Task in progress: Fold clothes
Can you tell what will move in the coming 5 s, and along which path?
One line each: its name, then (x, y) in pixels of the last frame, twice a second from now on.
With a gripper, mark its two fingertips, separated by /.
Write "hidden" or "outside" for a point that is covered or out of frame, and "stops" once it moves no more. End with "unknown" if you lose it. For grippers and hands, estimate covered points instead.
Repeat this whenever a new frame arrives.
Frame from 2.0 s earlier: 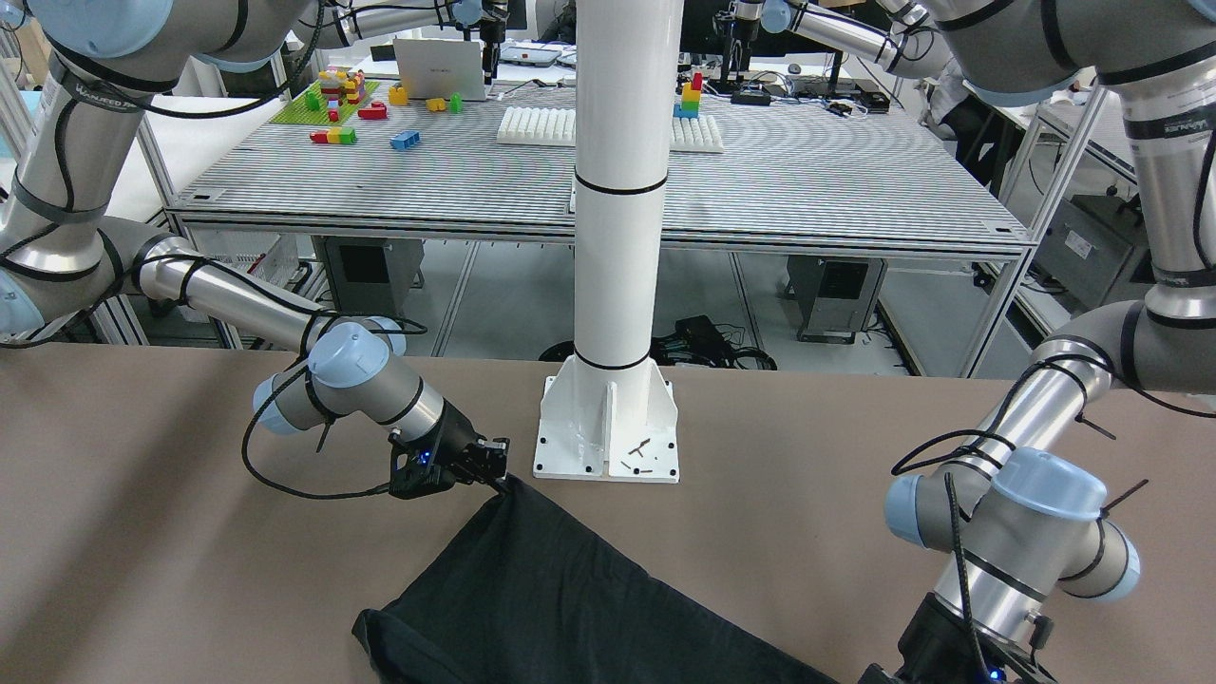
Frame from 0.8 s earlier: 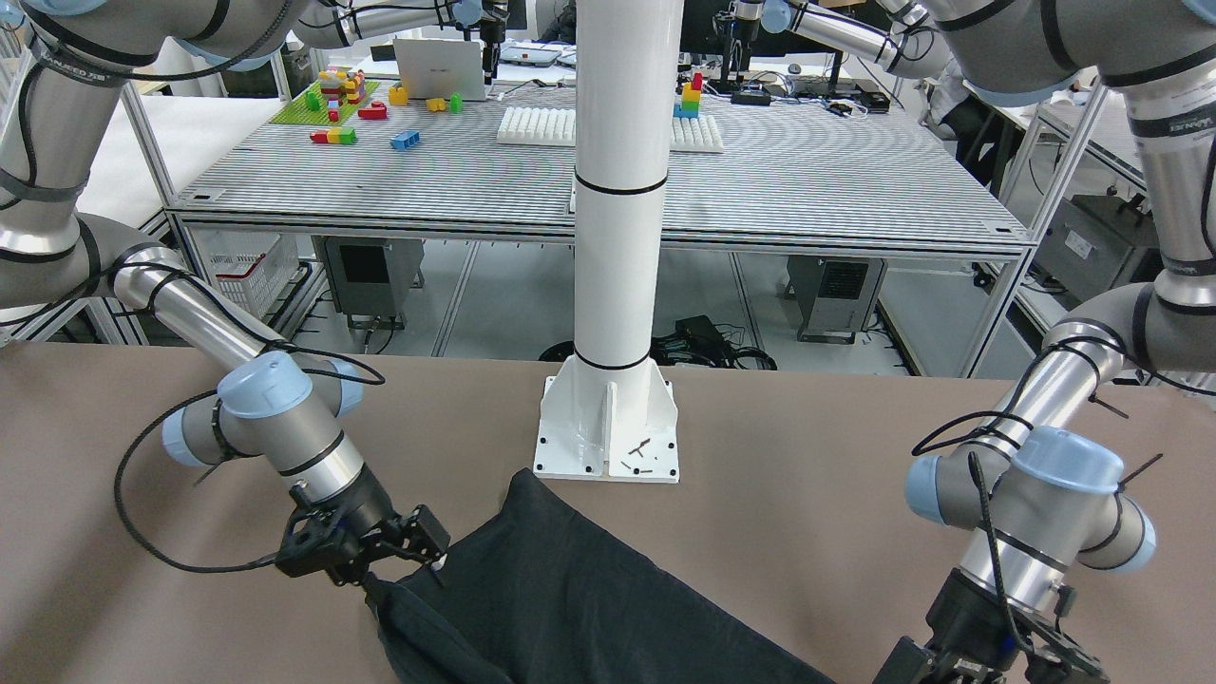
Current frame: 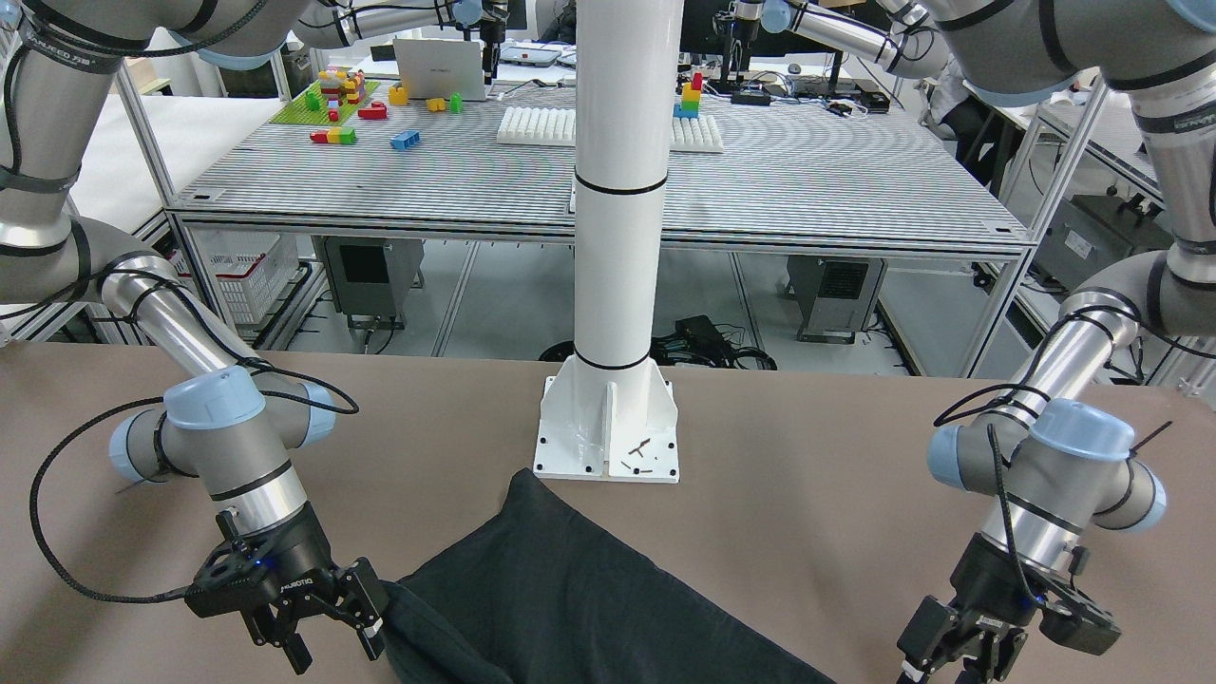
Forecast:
black shirt: (566, 616) (566, 616) (566, 616) (566, 616) (566, 616) (566, 616) (569, 616) (576, 618) (583, 619) (590, 625) (596, 632)
right gripper: outside (855, 676)/(908, 682) (833, 663)/(887, 671) (809, 650)/(864, 659) outside outside outside outside outside outside outside

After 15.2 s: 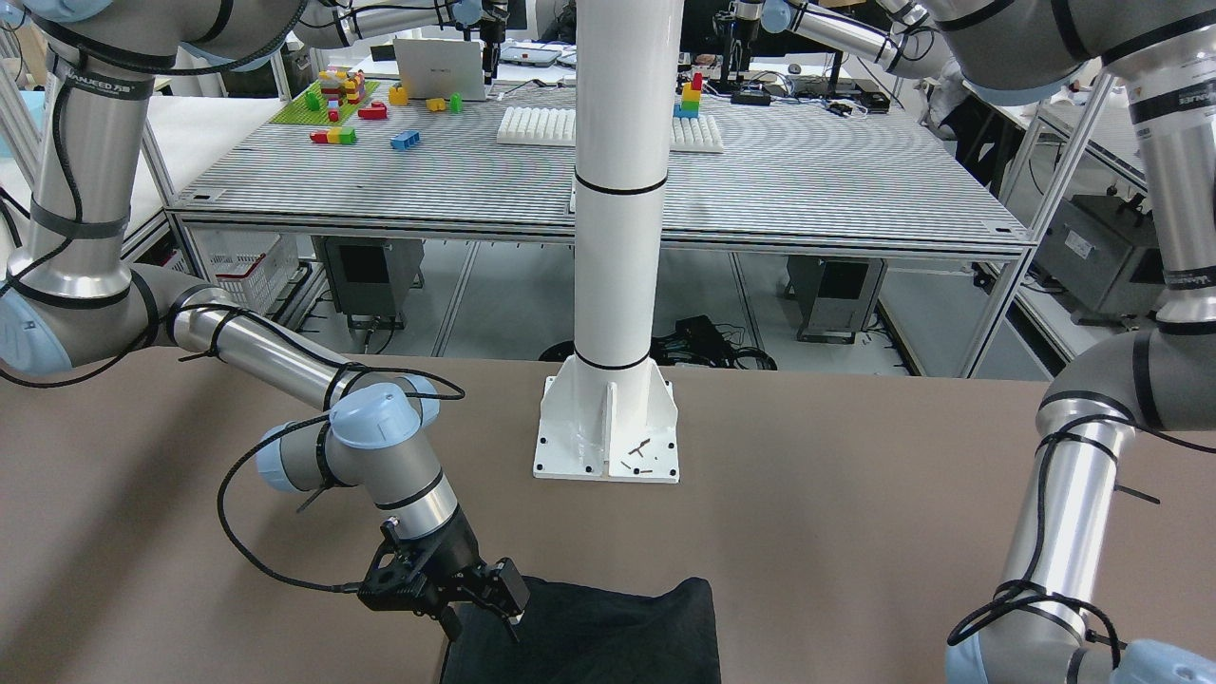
black shirt: (583, 644) (583, 644) (583, 644) (589, 645) (604, 647) stops
left gripper: (517, 635)/(458, 640) (526, 623)/(471, 626) (534, 611)/(484, 613) (542, 607)/(503, 608) (549, 615)/(531, 617) (553, 621)/(545, 623) stops
right gripper: outside outside outside outside outside outside outside (724, 614)/(771, 629) (721, 612)/(767, 628) (716, 609)/(761, 626) (710, 598)/(747, 613)

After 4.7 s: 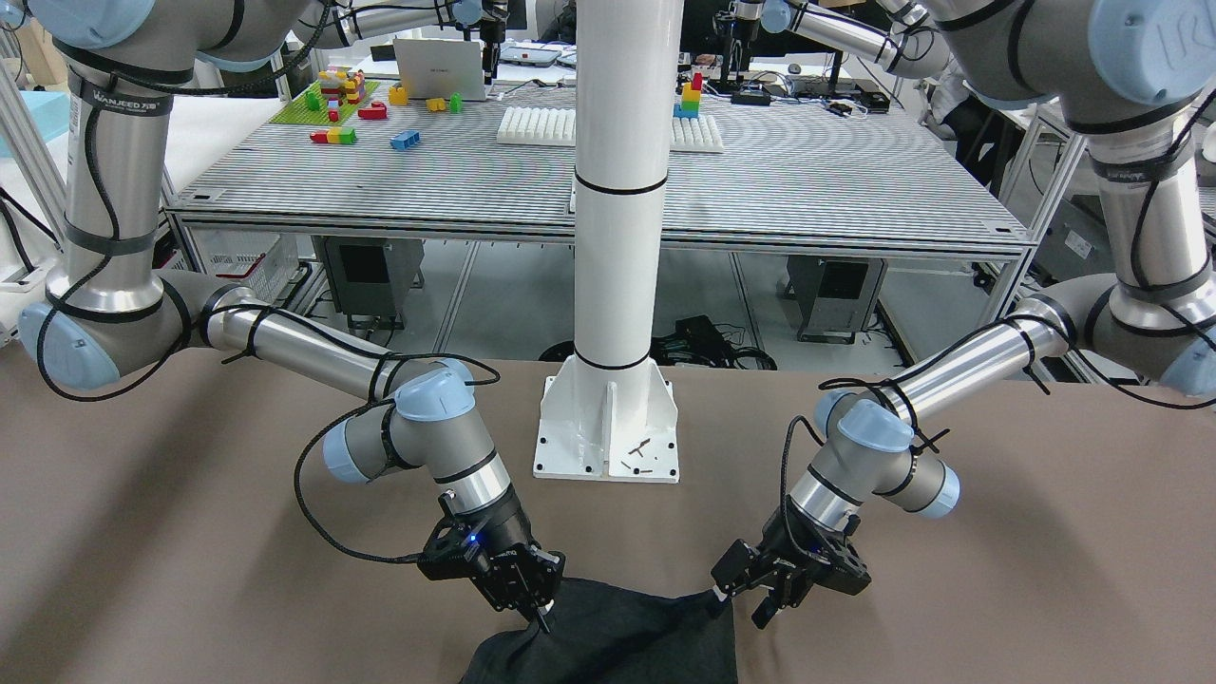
black shirt: (608, 646) (602, 639) (597, 631) (591, 624) (554, 592) (540, 603) (526, 615) (512, 628) (519, 651) (528, 669) (536, 670)
left gripper: (547, 629)/(541, 631) (543, 615)/(537, 617) (539, 602)/(533, 604) (534, 588)/(529, 590) (502, 518)/(495, 522) (482, 548)/(474, 552) (461, 579)/(454, 583) (441, 611)/(433, 615) outside outside outside
right gripper: (714, 608)/(758, 625) (706, 589)/(738, 603) (698, 571)/(717, 581) (690, 552)/(697, 558) (666, 519)/(671, 525) (652, 548)/(658, 555) (639, 579)/(645, 586) (626, 609)/(632, 617) outside outside outside

